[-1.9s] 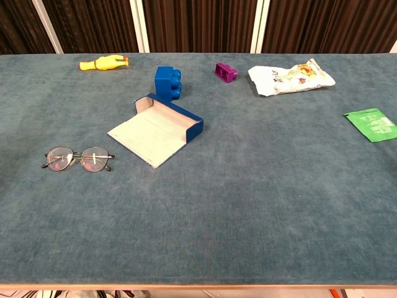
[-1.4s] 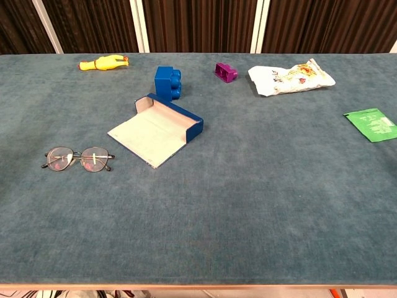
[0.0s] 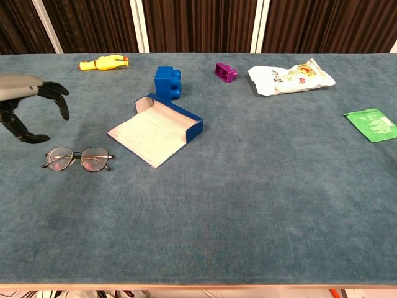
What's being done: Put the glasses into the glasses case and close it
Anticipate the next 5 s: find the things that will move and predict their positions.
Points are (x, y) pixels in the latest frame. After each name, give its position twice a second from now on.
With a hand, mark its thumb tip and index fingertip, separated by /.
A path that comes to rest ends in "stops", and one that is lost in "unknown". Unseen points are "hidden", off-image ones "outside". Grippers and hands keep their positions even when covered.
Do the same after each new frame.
wire-framed glasses: (78, 159) (78, 159) (78, 159) (78, 159) (79, 159) (78, 158) (86, 146) (105, 131) (131, 126) (149, 126) (153, 125)
robot hand: (48, 138)/(66, 119) (71, 150)/(81, 138) (79, 153)/(84, 147) (78, 155)/(81, 151) (79, 155)/(81, 152) (78, 152)/(80, 151) (85, 141)/(87, 139) (103, 126)/(106, 124) (130, 120)/(133, 118) (148, 120)/(150, 118) (152, 120)/(154, 118)

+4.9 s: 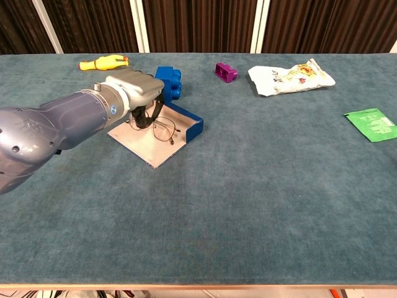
wire-framed glasses: (153, 125) (158, 124) (163, 123) (163, 125) (163, 125) (163, 125) (163, 125) (163, 125) (164, 124) (166, 122) (169, 121)
robot hand: (151, 120)/(154, 118) (157, 118)/(159, 117) (162, 118)/(164, 116) (159, 117)/(165, 109) (146, 106)/(167, 76) (136, 129)/(158, 92) (135, 150)/(156, 113) (141, 157)/(163, 122) (145, 154)/(165, 121) (149, 150)/(168, 120) (152, 146)/(172, 118)

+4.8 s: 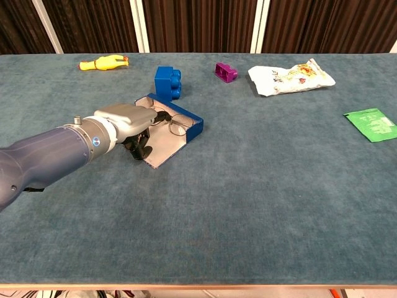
wire-framed glasses: (168, 121) (171, 120) (173, 119) (173, 119) (173, 119) (173, 119) (174, 119) (176, 118) (182, 113) (186, 109) (187, 108)
blue glasses case: (158, 129) (158, 129) (158, 129) (158, 129) (158, 129) (158, 129) (159, 128) (162, 127) (170, 121) (178, 114) (179, 113)
robot hand: (151, 148)/(171, 119) (154, 143)/(174, 115) (153, 145)/(174, 115) (139, 143)/(164, 106) (120, 147)/(152, 103) (114, 150)/(149, 108) (126, 151)/(157, 119) (133, 149)/(162, 120) (144, 142)/(167, 120) (155, 122)/(175, 104) (159, 121)/(171, 110)

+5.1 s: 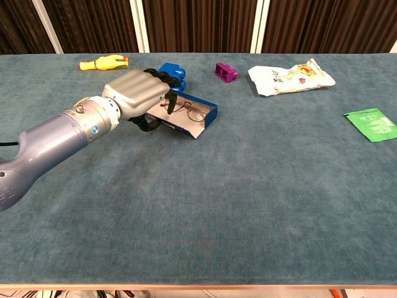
wire-framed glasses: (187, 108) (187, 108) (186, 108) (182, 111) (168, 118) (161, 124) (164, 127) hidden hidden hidden hidden
blue glasses case: (179, 113) (179, 112) (178, 113) (173, 114) (160, 118) (154, 120) (160, 122) (162, 122) stops
robot hand: (159, 122)/(169, 113) (153, 119)/(158, 113) (150, 118)/(153, 114) (145, 117)/(149, 113) (133, 110)/(137, 106) (132, 102)/(136, 99) (146, 103)/(151, 100) (153, 103)/(159, 99) (157, 104)/(167, 96) (156, 107)/(180, 77) (138, 94)/(165, 52)

